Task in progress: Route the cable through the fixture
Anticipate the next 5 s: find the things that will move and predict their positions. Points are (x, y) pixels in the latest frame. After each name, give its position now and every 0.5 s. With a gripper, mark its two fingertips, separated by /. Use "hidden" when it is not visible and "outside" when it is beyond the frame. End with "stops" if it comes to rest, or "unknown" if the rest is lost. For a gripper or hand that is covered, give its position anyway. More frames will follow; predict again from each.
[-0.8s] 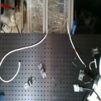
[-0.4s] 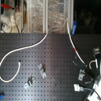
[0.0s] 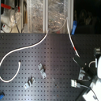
white cable with red mark: (41, 47) (41, 46) (41, 46) (41, 46) (41, 46) (41, 45) stops
robot gripper: (86, 68)/(87, 67) (84, 69)/(86, 68) (84, 70)/(86, 69) (85, 71)/(88, 69) (84, 68)/(86, 67) (82, 66)/(84, 65) (83, 66)/(85, 65) (84, 65)/(86, 64) (83, 64)/(85, 63) (82, 63)/(84, 62) (81, 61)/(83, 61)

